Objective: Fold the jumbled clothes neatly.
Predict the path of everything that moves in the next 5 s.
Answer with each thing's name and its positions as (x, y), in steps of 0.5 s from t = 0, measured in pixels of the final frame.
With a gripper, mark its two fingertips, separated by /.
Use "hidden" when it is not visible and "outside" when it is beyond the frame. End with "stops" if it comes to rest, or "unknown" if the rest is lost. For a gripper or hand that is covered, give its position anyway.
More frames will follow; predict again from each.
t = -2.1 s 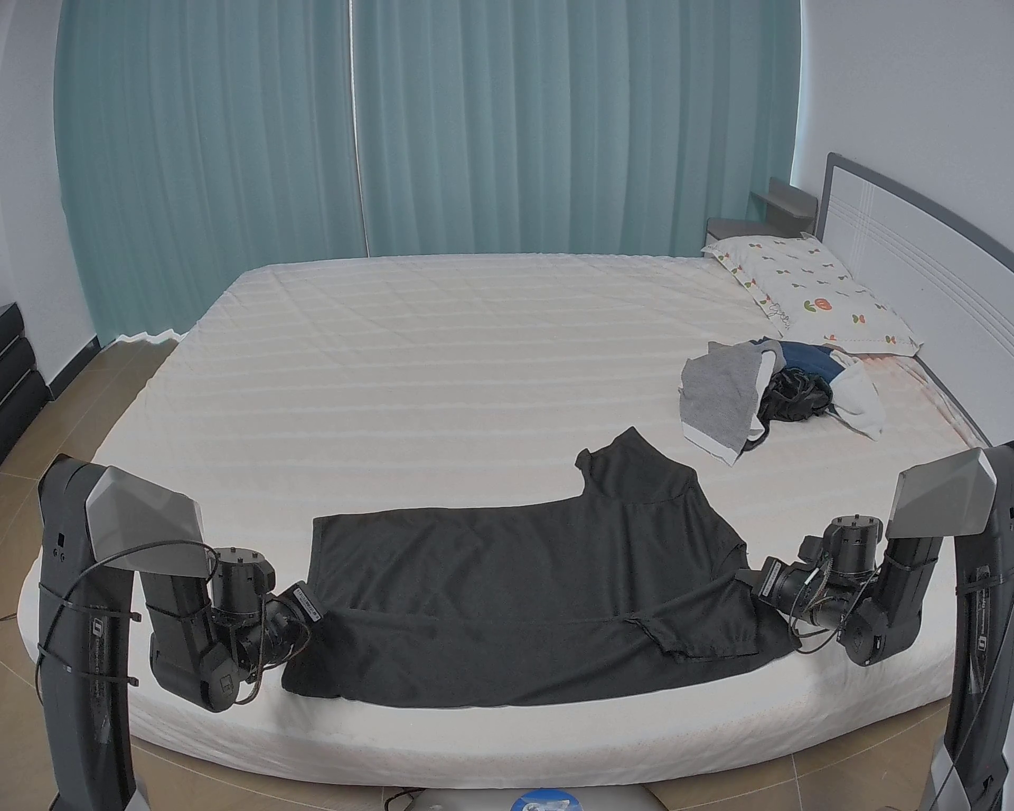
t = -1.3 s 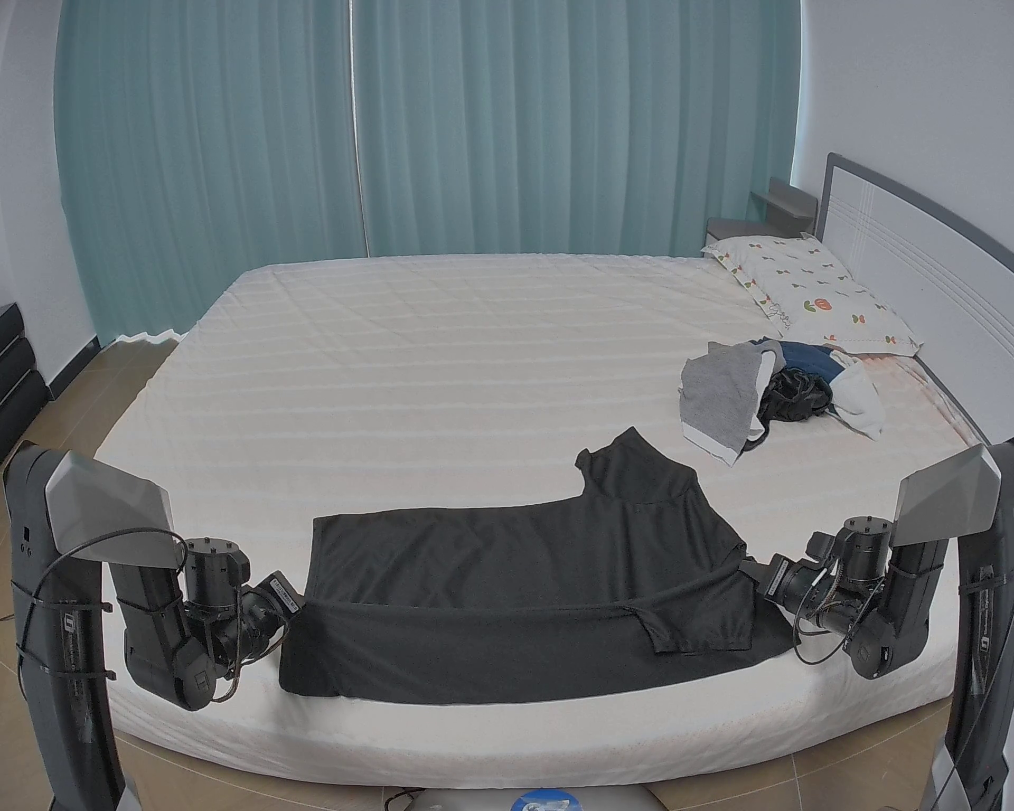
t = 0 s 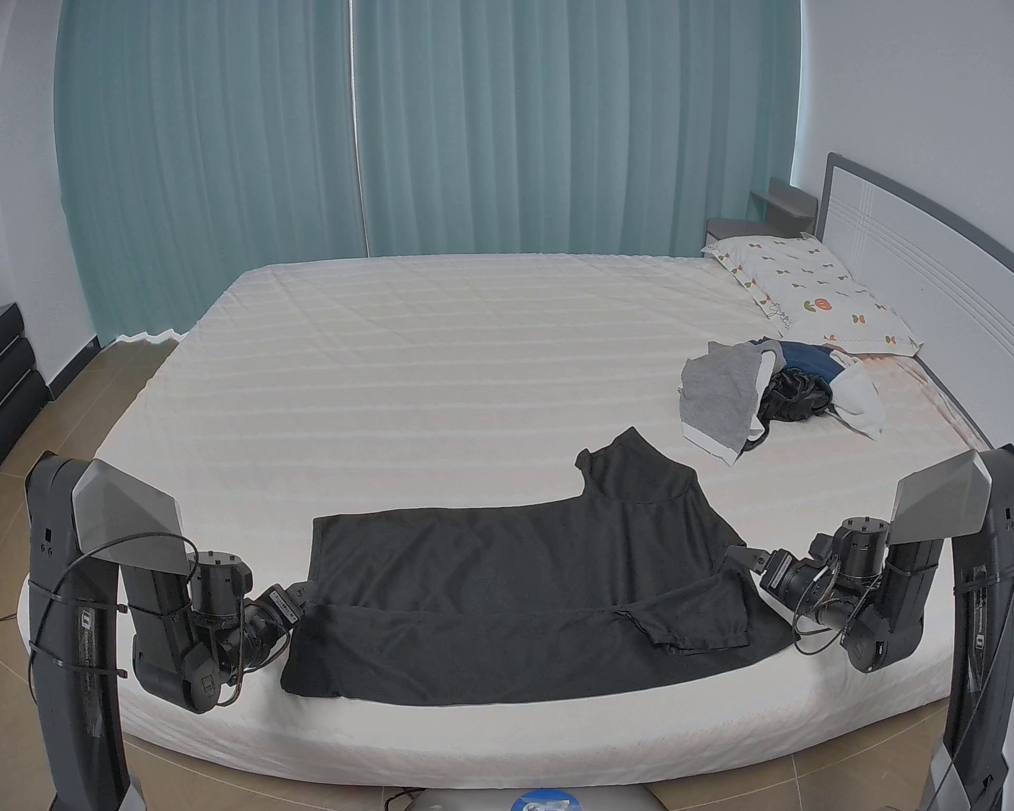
black short-sleeved shirt: (550, 592) (548, 602) (548, 613) stops
robot's left gripper: (268, 622)/(312, 585) (262, 614)/(305, 577) (264, 603)/(306, 565) (274, 551)/(319, 516) (285, 533)/(331, 501) (300, 542)/(346, 512) (318, 531)/(321, 529) stops
robot's right gripper: (735, 544)/(768, 572) (744, 534)/(774, 566) (742, 536)/(772, 568) (739, 545)/(770, 578) (736, 552)/(766, 585) (734, 552)/(764, 585) (730, 536)/(762, 567) (703, 483)/(743, 511) (677, 452)/(718, 481) (681, 463)/(703, 479) (696, 473)/(699, 475)

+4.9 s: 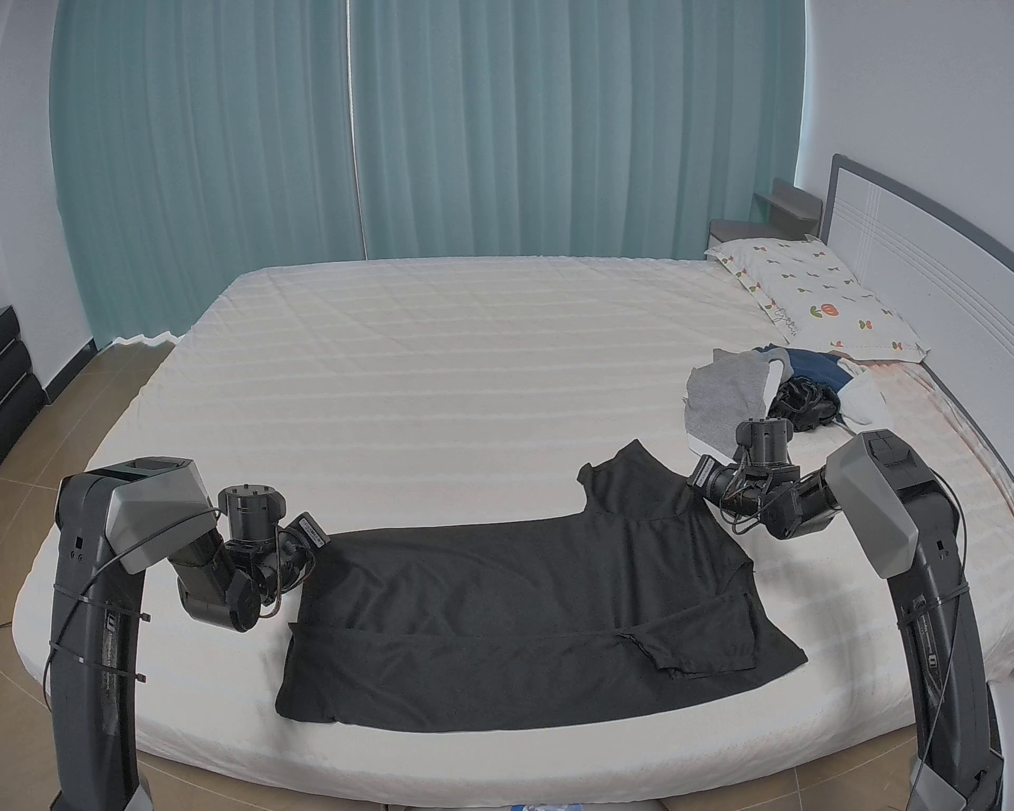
black short-sleeved shirt: (548, 613) (546, 611) (542, 610) (540, 622) (539, 631) (540, 636) stops
robot's left gripper: (311, 533)/(314, 530) (300, 518)/(303, 516) (293, 513)/(295, 511) (288, 524)/(291, 522) (285, 566)/(289, 566) (296, 612)/(300, 613) (276, 616)/(324, 621) (255, 583)/(313, 578) (286, 587)/(330, 554) (296, 594)/(343, 563) (290, 604)/(339, 574)
robot's right gripper: (694, 475)/(696, 477) (709, 468)/(711, 469) (720, 462)/(722, 464) (735, 482)/(737, 483) (746, 538)/(748, 539) (747, 584)/(750, 585) (731, 580)/(766, 590) (734, 548)/(775, 572) (730, 542)/(768, 570) stops

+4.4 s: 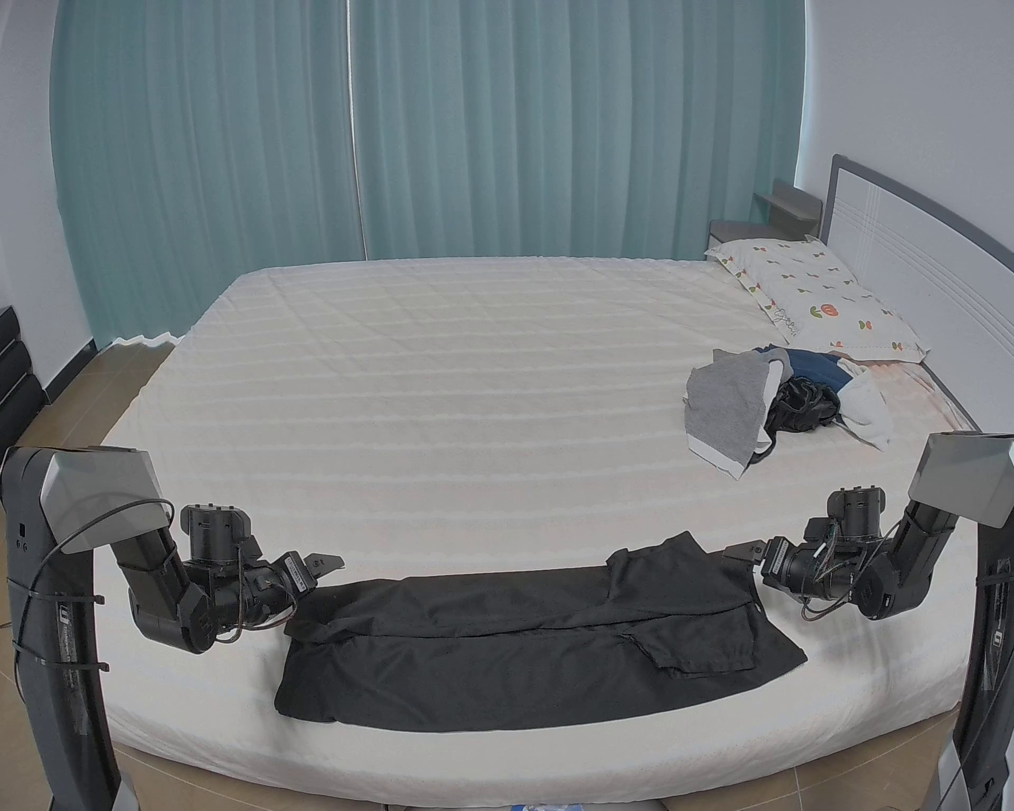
robot's left gripper: (296, 592)/(342, 562) (292, 605)/(340, 575) (296, 592)/(327, 574) (291, 561)/(293, 559) (287, 554)/(289, 552) (287, 554)/(289, 552) (285, 554)/(287, 552) (283, 554)/(286, 552) (285, 560)/(290, 555) (260, 576)/(304, 540) (269, 621)/(322, 592)
robot's right gripper: (729, 547)/(767, 575) (729, 549)/(767, 576) (728, 550)/(766, 577) (728, 536)/(763, 568) (715, 526)/(752, 559) (714, 525)/(748, 554) (739, 533)/(741, 535) (748, 526)/(750, 528) (746, 528)/(748, 530) (733, 517)/(769, 550) (748, 522)/(782, 561)

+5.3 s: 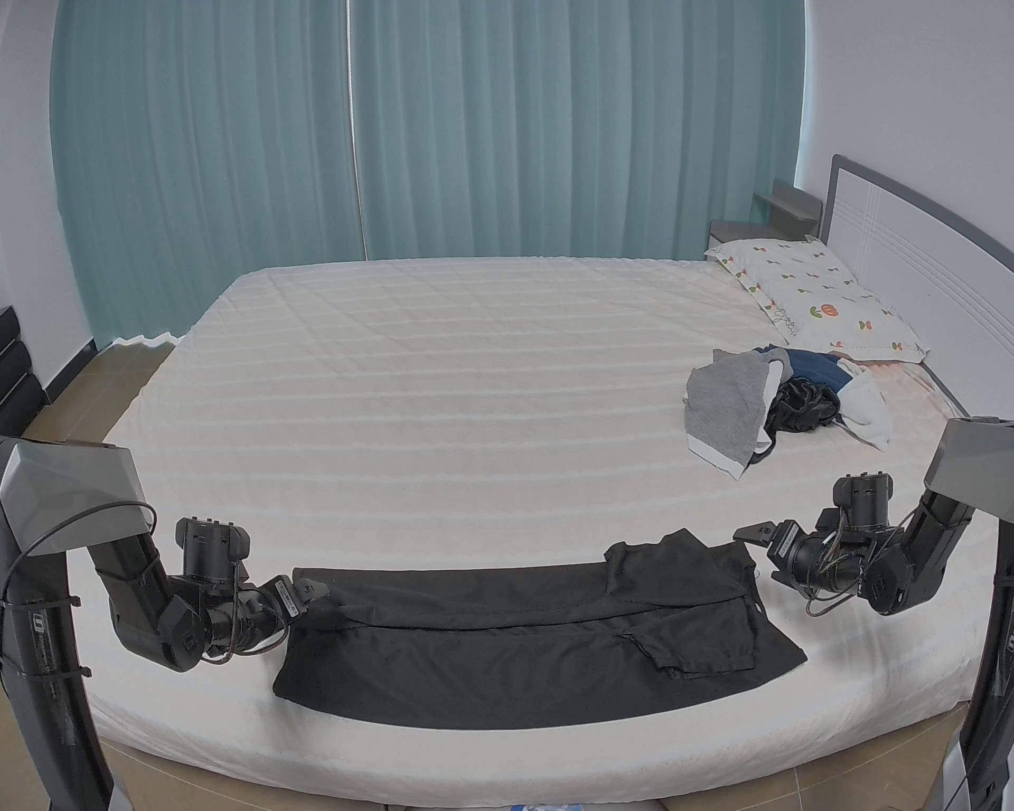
robot's left gripper: (272, 620)/(324, 590) (289, 603)/(292, 601) (283, 590)/(285, 588) (282, 589)/(285, 587) (279, 570)/(282, 568) (267, 569)/(270, 567) (272, 610)/(275, 608) (273, 626)/(277, 625) (245, 628)/(301, 610) (255, 605)/(301, 573) (257, 605)/(303, 572)
robot's right gripper: (739, 530)/(775, 569) (716, 554)/(761, 586) (708, 564)/(756, 595) (726, 576)/(740, 585) (740, 557)/(743, 559) (761, 540)/(764, 542) (758, 577)/(761, 578) (754, 593)/(760, 596) (729, 550)/(779, 577) (696, 539)/(743, 561) (706, 560)/(730, 571)

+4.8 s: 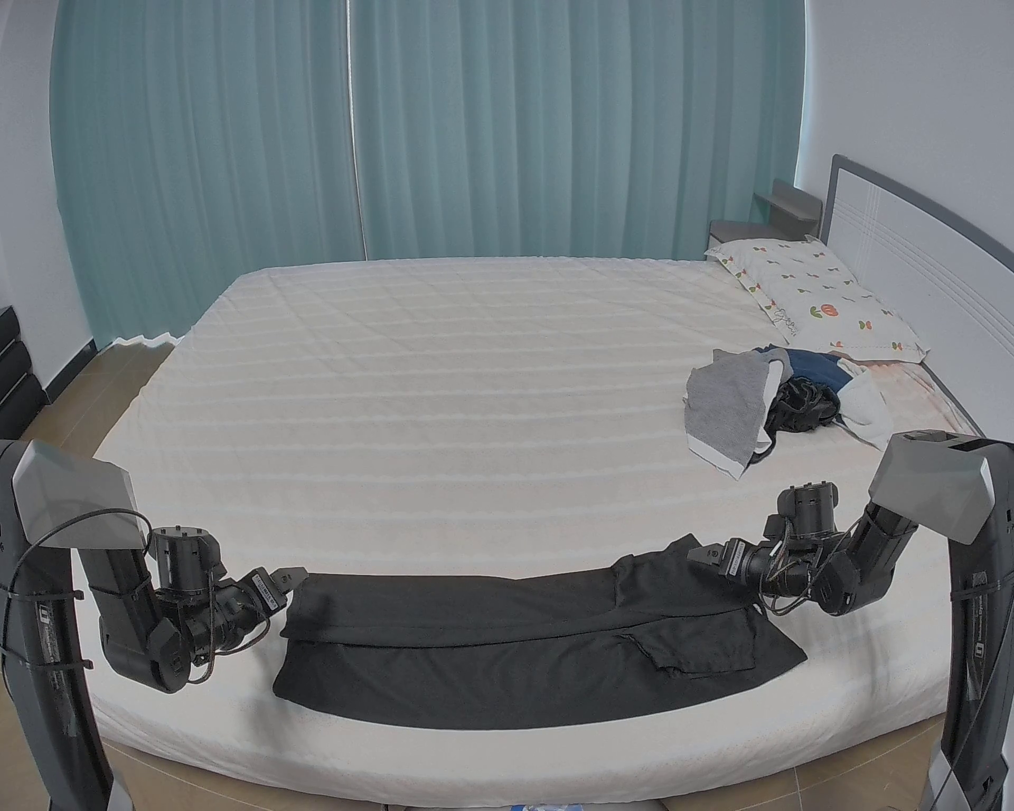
black short-sleeved shirt: (535, 640) (535, 640) (535, 640) (535, 639) (535, 634) (534, 619) (534, 616) (534, 616) (534, 616) (533, 616) (532, 606)
robot's left gripper: (257, 604)/(303, 572) (257, 605)/(304, 573) (257, 606)/(304, 574) (258, 606)/(305, 575) (261, 607)/(308, 575) (273, 586)/(321, 554) (288, 597)/(346, 584) (296, 611)/(353, 600) (320, 603)/(332, 601) (319, 596)/(322, 596) (316, 589)/(319, 588)
robot's right gripper: (693, 550)/(740, 570) (728, 573)/(730, 574) (737, 583)/(740, 584) (723, 571)/(761, 588) (740, 524)/(772, 565) (739, 521)/(769, 562) (736, 528)/(767, 568) stops

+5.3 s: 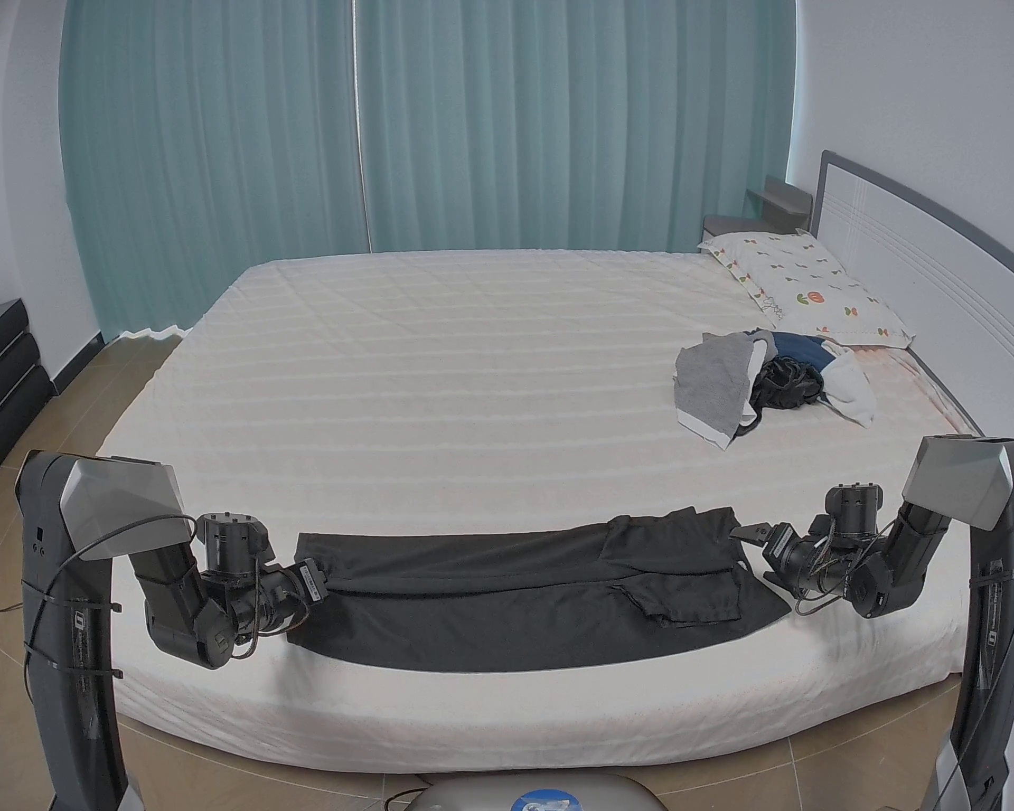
black short-sleeved shirt: (531, 594) (534, 591) (510, 592) (477, 591) (436, 591) (396, 591) (393, 594) (390, 597) (390, 597) (425, 599) (459, 600)
robot's left gripper: (317, 576)/(320, 575) (329, 563)/(333, 561) (341, 552)/(345, 551) (367, 543)/(371, 542) (427, 534)/(432, 533) (453, 532)/(458, 530) (427, 548)/(495, 516) (369, 558)/(423, 507) (324, 575)/(359, 516) (295, 589)/(325, 529) (295, 586)/(322, 525)
robot's right gripper: (736, 529)/(767, 569) (736, 529)/(767, 569) (736, 529)/(767, 569) (736, 530)/(767, 570) (735, 532)/(767, 570) (734, 533)/(767, 571) (732, 535)/(765, 572) (732, 537)/(765, 574) (732, 538)/(765, 575) (727, 537)/(762, 574) (661, 534)/(710, 564)

